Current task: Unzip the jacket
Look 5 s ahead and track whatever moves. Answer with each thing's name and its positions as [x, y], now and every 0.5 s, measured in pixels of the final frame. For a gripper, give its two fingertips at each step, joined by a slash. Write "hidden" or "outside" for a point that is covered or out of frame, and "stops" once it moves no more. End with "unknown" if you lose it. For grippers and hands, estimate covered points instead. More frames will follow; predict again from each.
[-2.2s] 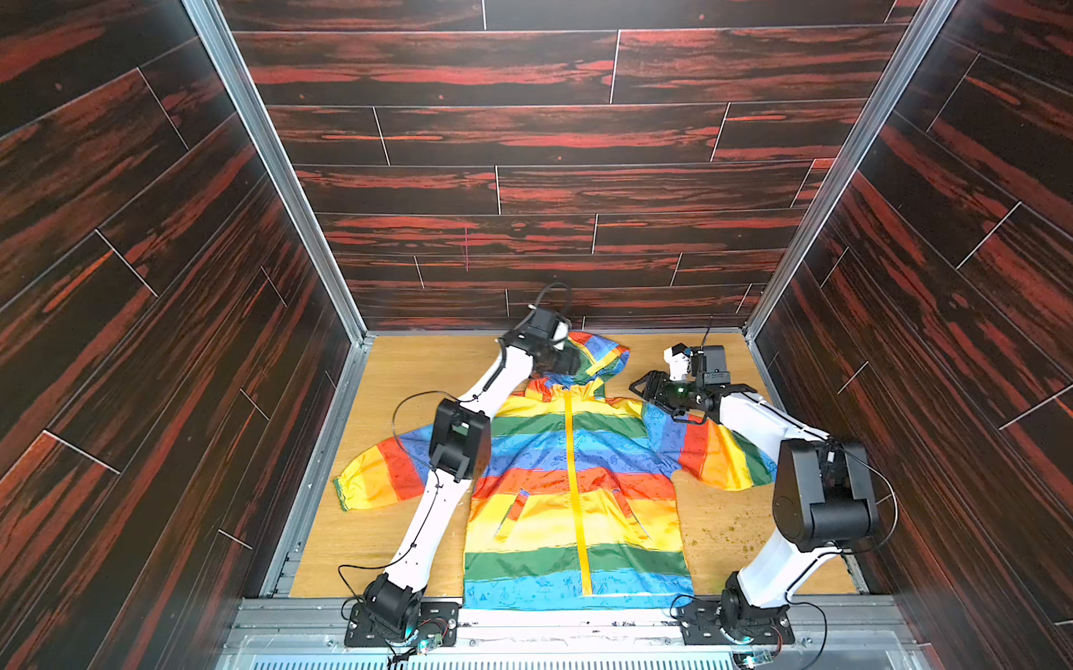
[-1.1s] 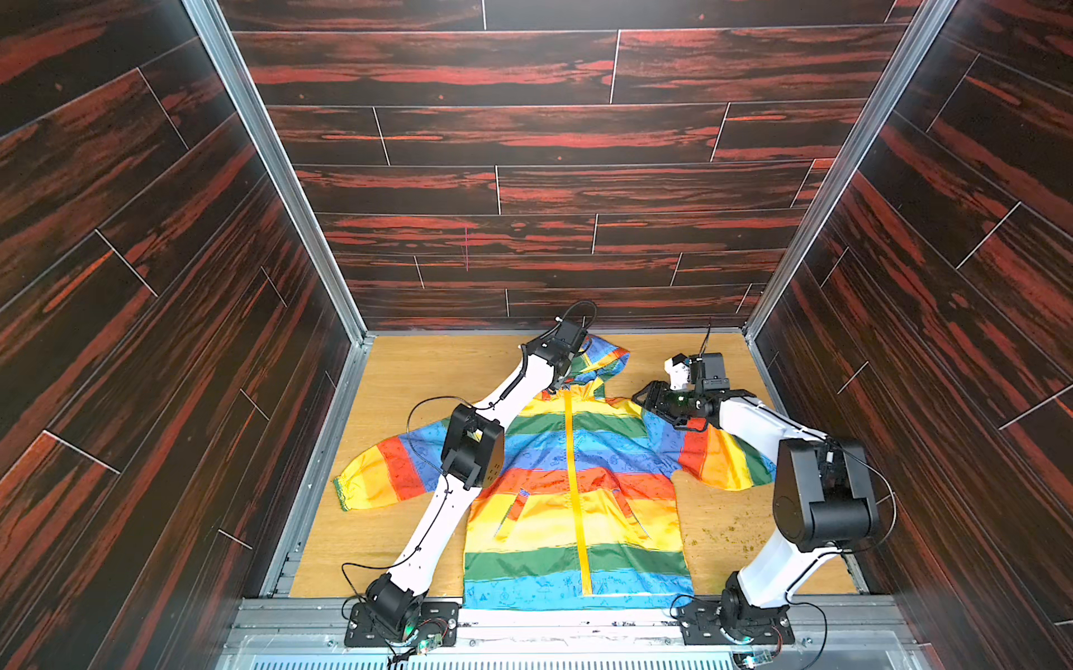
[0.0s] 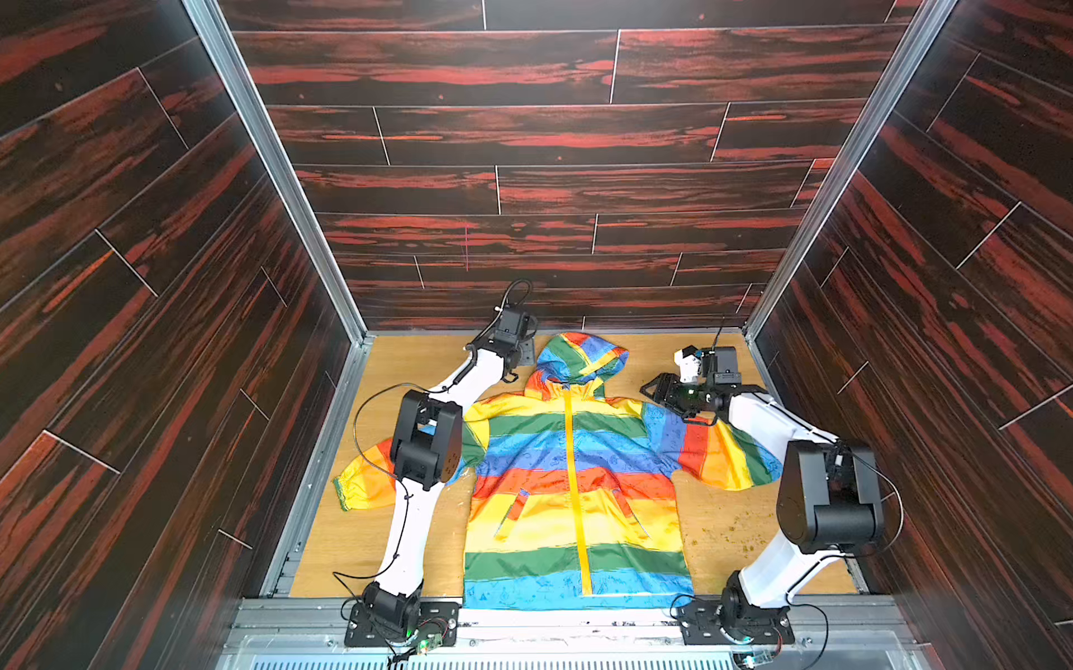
robot's left gripper: [508, 351]/[529, 350] [553, 356]/[575, 369] [543, 367]/[559, 384] [542, 362]/[556, 377] [551, 356]/[551, 356] [524, 359]/[531, 362] [506, 353]/[528, 360] [510, 360]/[544, 375] [513, 358]/[545, 374] [517, 359]/[550, 373] [534, 350]/[567, 359]
robot's right gripper: [642, 390]/[658, 399] [644, 398]/[660, 408] [647, 400]/[663, 409] [647, 400]/[663, 409] [646, 397]/[661, 407] [630, 352]/[639, 365] [612, 337]/[620, 352] [601, 348]/[610, 362] [589, 340]/[591, 343] [574, 335]/[574, 335] [572, 318]/[572, 318]

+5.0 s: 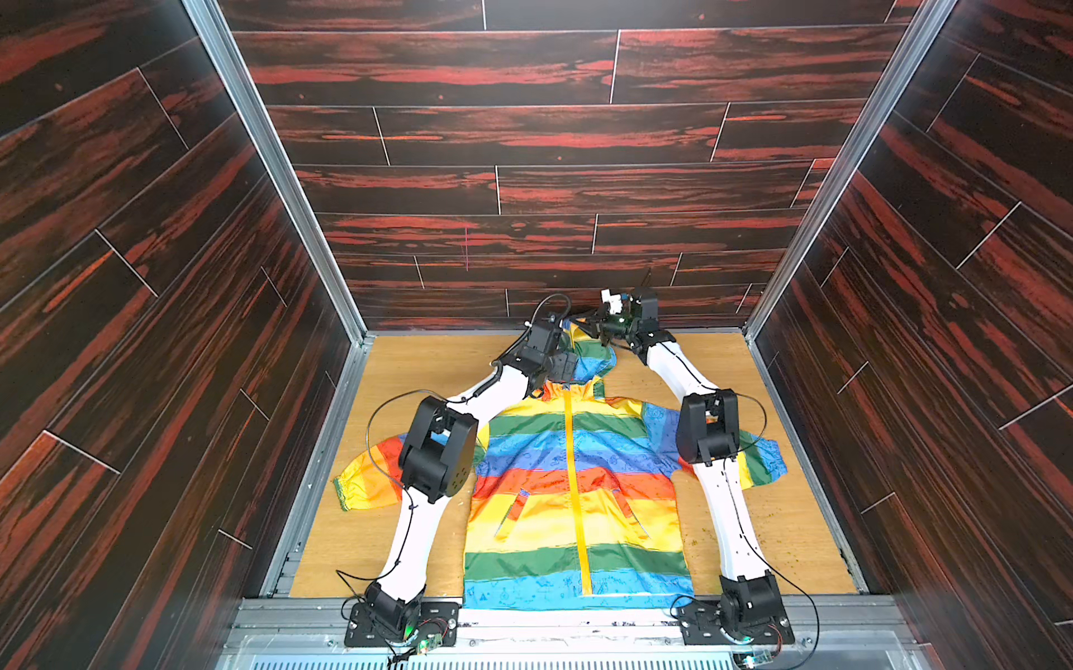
robot's left gripper: [534, 350]/[567, 359] [540, 345]/[573, 350] [550, 359]/[581, 369] [535, 333]/[546, 334] [509, 322]/[521, 323] [529, 354]/[554, 363] [551, 361]/[565, 376] [549, 386]/[557, 401] [546, 383]/[555, 400] [555, 379]/[560, 396] [558, 379]/[563, 391]
robot's right gripper: [572, 318]/[572, 318] [571, 309]/[571, 309] [570, 303]/[570, 303] [569, 308]/[570, 309] [582, 313]/[583, 320] [615, 329]/[622, 336] [618, 384]/[624, 387] [625, 376]/[631, 376] [624, 374]/[631, 373] [621, 379]/[627, 379] [618, 380]/[624, 380]

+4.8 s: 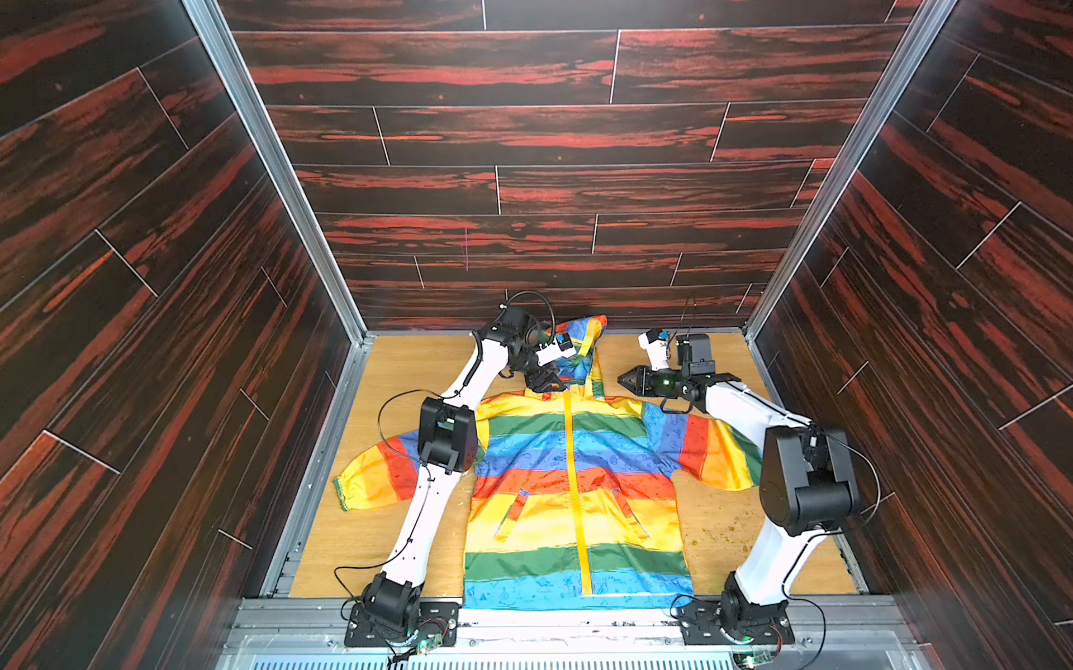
robot's left gripper: [559, 372]/[564, 388] [556, 379]/[563, 391] [563, 391]/[567, 398] [564, 398]/[564, 398] [561, 402]/[561, 402] [559, 414]/[559, 414] [557, 415]/[557, 415] [555, 417]/[555, 417] stops
robot's right gripper: [619, 379]/[625, 380] [617, 379]/[623, 379] [612, 376]/[618, 376] [613, 379]/[618, 379] [583, 380]/[592, 378] [578, 392]/[579, 376] [565, 411]/[564, 395] [565, 413]/[564, 409] stops

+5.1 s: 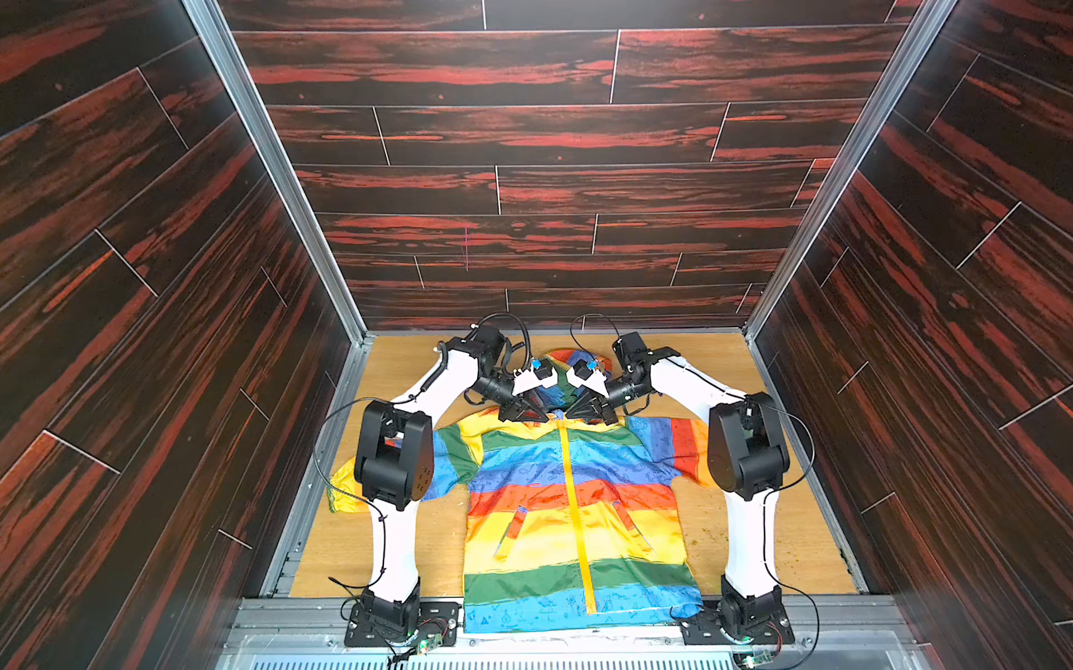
robot's right gripper: [567, 415]/[567, 415] [567, 416]/[567, 416] [567, 415]/[567, 415] [568, 399]/[569, 388] [577, 399]/[590, 393] [557, 439]/[576, 423] [563, 416]/[573, 407] stops

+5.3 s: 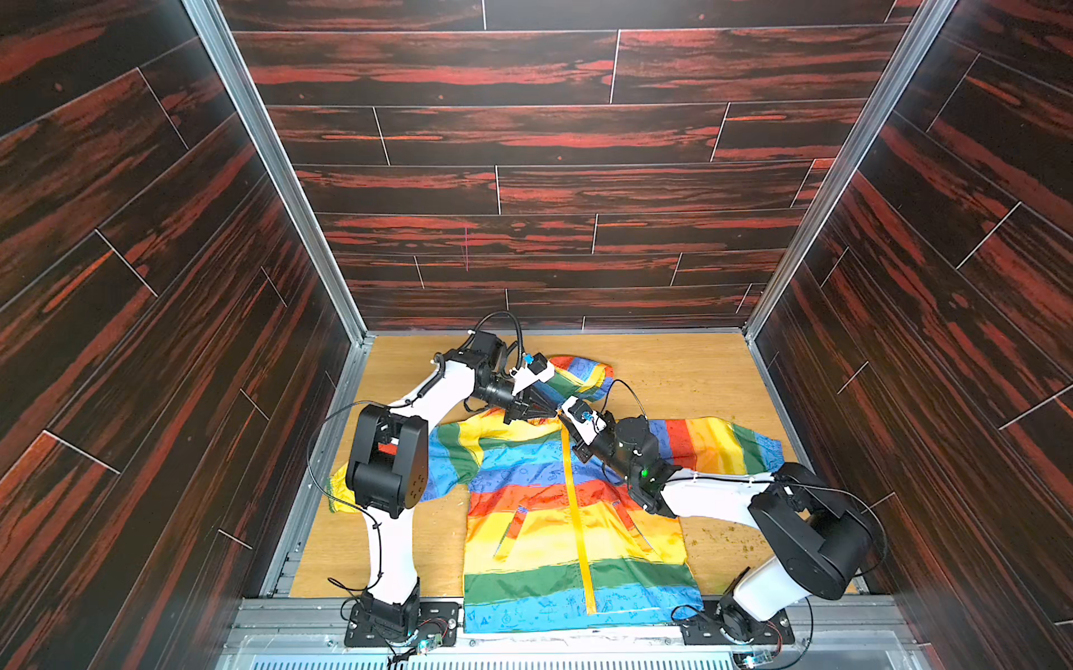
rainbow striped hooded jacket: [565, 494] [565, 494] [565, 494] [565, 493] [563, 487] [548, 464] [542, 456] [540, 460] stops
robot's left gripper: [557, 414]/[557, 414] [557, 414]/[557, 414] [558, 411]/[558, 411] [561, 397]/[561, 397] [555, 368]/[555, 368] [535, 342]/[535, 342] [529, 356]/[529, 356] [527, 370]/[527, 370] [526, 377]/[526, 377] [495, 364]/[512, 370] [447, 369]/[487, 371]
robot's right gripper: [559, 416]/[566, 409] [559, 415]/[565, 409] [564, 409]/[564, 409] [570, 416]/[570, 416] [570, 442]/[570, 442] [561, 498]/[561, 498] [562, 553]/[562, 553] [566, 569]/[566, 569] [571, 582]/[571, 582] [576, 589]/[577, 565] [599, 467]/[624, 457]

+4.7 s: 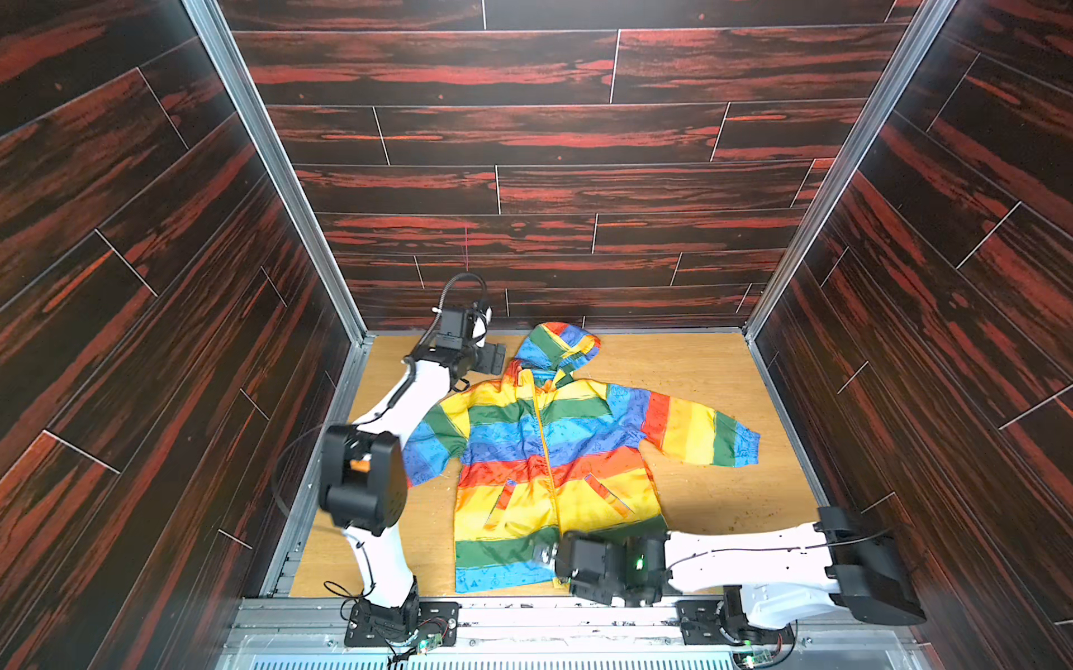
robot's left gripper: [470, 347]/[503, 355] [448, 413]/[483, 410] [473, 468]/[486, 464] [482, 492]/[488, 489] [464, 490]/[496, 482] [466, 529]/[475, 525] [465, 545]/[465, 545] [456, 443]/[501, 438] [525, 360]/[555, 368] [520, 353]/[549, 364] [527, 361]/[547, 371]
robot's right gripper: [575, 580]/[580, 552] [628, 430]/[656, 432] [663, 426]/[677, 436] [705, 415]/[714, 427] [701, 408]/[717, 424] [647, 491]/[651, 494] [658, 520]/[663, 524] [673, 463]/[685, 475] [660, 419]/[674, 427] [660, 432]/[674, 440] [658, 435]/[673, 442]

